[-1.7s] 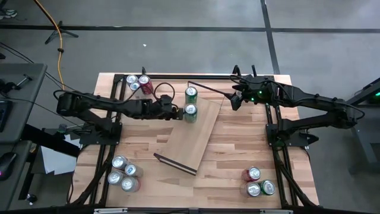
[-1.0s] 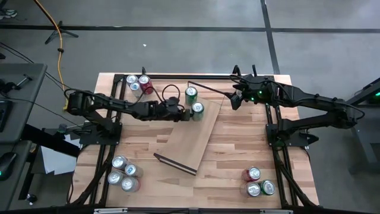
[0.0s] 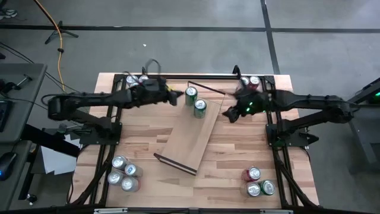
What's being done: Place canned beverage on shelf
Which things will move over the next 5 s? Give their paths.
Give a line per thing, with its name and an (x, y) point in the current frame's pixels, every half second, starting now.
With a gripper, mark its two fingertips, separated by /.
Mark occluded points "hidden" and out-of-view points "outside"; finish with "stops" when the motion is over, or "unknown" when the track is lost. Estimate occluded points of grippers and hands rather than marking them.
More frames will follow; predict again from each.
green soda can: (199, 109) (199, 109) (199, 109) (199, 109) (199, 104) (199, 103) (200, 101) (202, 99) stops
robot's left gripper: (181, 91)/(181, 91) (167, 77)/(167, 77) (166, 77)/(166, 77) (166, 76)/(166, 76) (165, 75)/(165, 75) (165, 75)/(165, 75) (171, 87)/(171, 87) (178, 90)/(178, 90) (179, 90)/(179, 90) (169, 86)/(169, 86) (167, 93)/(167, 93)
robot's right gripper: (222, 115)/(227, 112) (204, 123)/(204, 123) (206, 127)/(206, 127) (202, 118)/(202, 118) (203, 109)/(203, 109) (201, 114)/(201, 114) (193, 110)/(193, 110) (196, 104)/(196, 104) (196, 103)/(196, 103) (206, 96)/(206, 96) (218, 89)/(218, 89)

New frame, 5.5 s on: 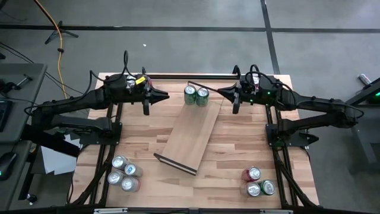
green soda can: (265, 187) (265, 187) (265, 187) (265, 187) (265, 187) (265, 187) hidden hidden (246, 164) (219, 143) (207, 122)
robot's left gripper: (168, 94)/(168, 94) (167, 96)/(167, 96) (165, 96)/(165, 96) (165, 103)/(165, 103) (165, 102)/(165, 102) (165, 102)/(165, 102) (165, 102)/(165, 102) (165, 102)/(165, 102) (165, 102)/(165, 103) (166, 100)/(165, 106) (187, 106)/(186, 118)
robot's right gripper: (218, 90)/(218, 90) (208, 109)/(208, 99) (200, 118)/(202, 108) (245, 171)/(251, 160) (268, 192)/(274, 176) (266, 194)/(272, 177) (263, 197)/(268, 180) (267, 196)/(271, 183) (258, 175)/(262, 163) (219, 144)/(222, 132) (209, 123)/(210, 111)

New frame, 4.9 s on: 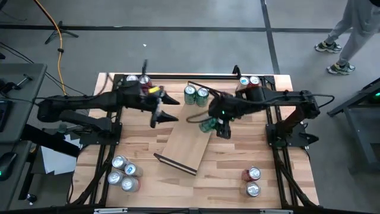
green soda can: (209, 124) (200, 115) (195, 110) (183, 103) (183, 103) (187, 106) (189, 105) (187, 96) (186, 88) (188, 89) (193, 91)
robot's left gripper: (181, 105)/(180, 117) (199, 107)/(199, 120) (197, 109)/(197, 118) (185, 101)/(185, 110) (178, 104)/(179, 112) (189, 106)/(189, 114) (194, 105)/(194, 113) (181, 83)/(188, 91) (183, 82)/(191, 89) (192, 89)/(198, 98) (188, 85)/(195, 93)
robot's right gripper: (213, 126)/(214, 113) (202, 117)/(201, 105) (197, 115)/(196, 102) (201, 116)/(201, 99) (210, 128)/(213, 116) (187, 109)/(191, 100) (185, 110)/(188, 100) (186, 95)/(193, 86) (183, 91)/(191, 82) stops

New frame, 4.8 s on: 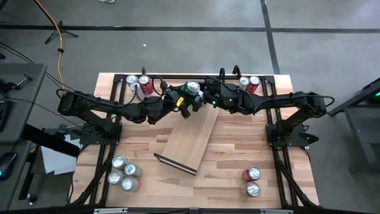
green soda can: (189, 91) (198, 90) (205, 92) (210, 98) (215, 105) stops
robot's left gripper: (187, 84)/(194, 93) (186, 83)/(195, 95) (172, 91)/(179, 105) (156, 86)/(163, 96) (152, 82)/(160, 90) stops
robot's right gripper: (183, 91)/(190, 83) (186, 89)/(193, 82) (207, 112)/(209, 101) (210, 114)/(214, 104) (209, 106)/(215, 98) (209, 104)/(217, 95) (209, 101)/(217, 91) (217, 107)/(220, 101) (227, 115)/(227, 115) (219, 114)/(219, 114) (219, 109)/(219, 109)

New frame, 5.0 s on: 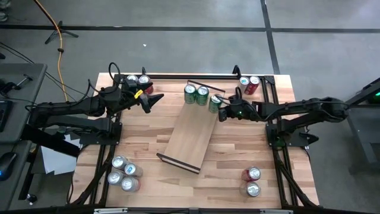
silver can: hidden hidden (137, 90) (137, 90) hidden hidden (137, 90) (137, 90) (138, 91) (140, 91) (148, 94)
robot's left gripper: (153, 83)/(161, 93) (153, 83)/(161, 93) (155, 86)/(158, 97) (157, 97)/(157, 102) (160, 105)/(160, 105) (157, 89)/(158, 91) (133, 83)/(144, 85) (128, 87)/(141, 87) (130, 89)/(141, 89) (134, 89)/(138, 89) (139, 89)/(141, 90)
robot's right gripper: (219, 109)/(219, 109) (218, 105)/(218, 105) (215, 97)/(215, 97) (212, 99)/(212, 99) (205, 101)/(205, 99) (204, 101)/(206, 93) stops

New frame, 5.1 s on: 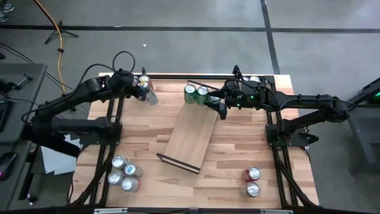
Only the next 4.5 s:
silver can: (149, 95) (167, 99) (186, 107) (187, 106) (188, 104) stops
robot's left gripper: (141, 89)/(143, 89) (166, 94)/(167, 96) (183, 100)/(183, 102) (184, 100)/(184, 102) (183, 97)/(184, 103) (178, 92)/(179, 100) (171, 86)/(174, 95) (165, 94)/(166, 97) (157, 103)/(157, 103) (155, 104)/(155, 104)
robot's right gripper: (204, 102)/(208, 94) (204, 102)/(208, 94) (205, 103)/(208, 95) (205, 103)/(208, 95) (205, 103)/(208, 96) (205, 103)/(208, 96) (205, 103)/(208, 96) (205, 103)/(208, 96) (205, 102)/(208, 97) (198, 117)/(199, 115)

